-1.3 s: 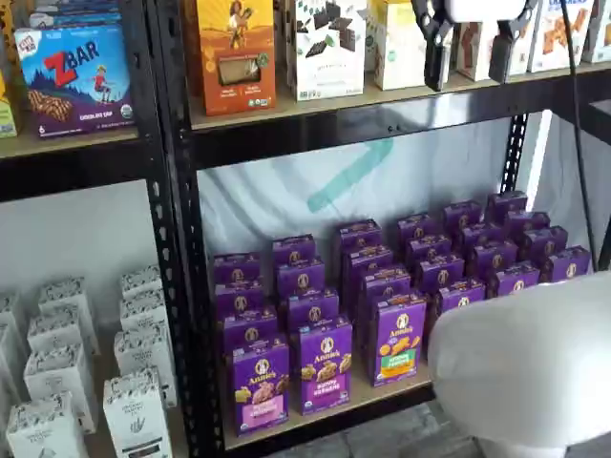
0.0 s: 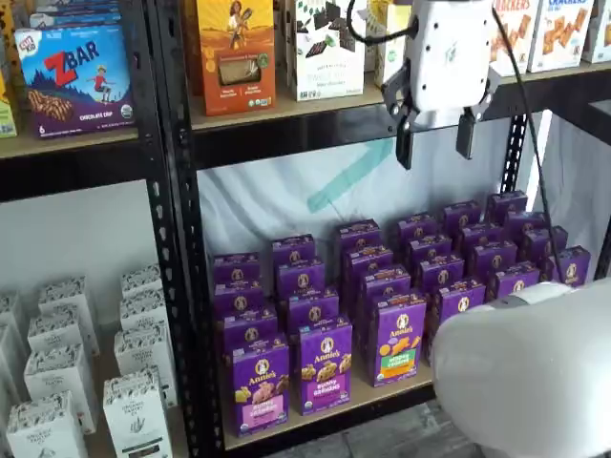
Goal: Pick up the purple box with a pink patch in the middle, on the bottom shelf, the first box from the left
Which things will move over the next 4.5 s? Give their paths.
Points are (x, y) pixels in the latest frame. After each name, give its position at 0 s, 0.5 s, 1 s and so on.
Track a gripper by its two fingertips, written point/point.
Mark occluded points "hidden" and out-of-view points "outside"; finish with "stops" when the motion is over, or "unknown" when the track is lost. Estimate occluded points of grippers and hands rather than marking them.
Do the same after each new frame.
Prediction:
gripper: (407, 169)/(467, 158) (391, 213)/(448, 202) (375, 257)/(429, 246) (361, 304)/(413, 292) (351, 344)/(403, 330) (343, 377)/(393, 363) (330, 398)/(379, 385) (312, 397)/(360, 385) (295, 384)/(342, 373) (283, 372)/(328, 361)

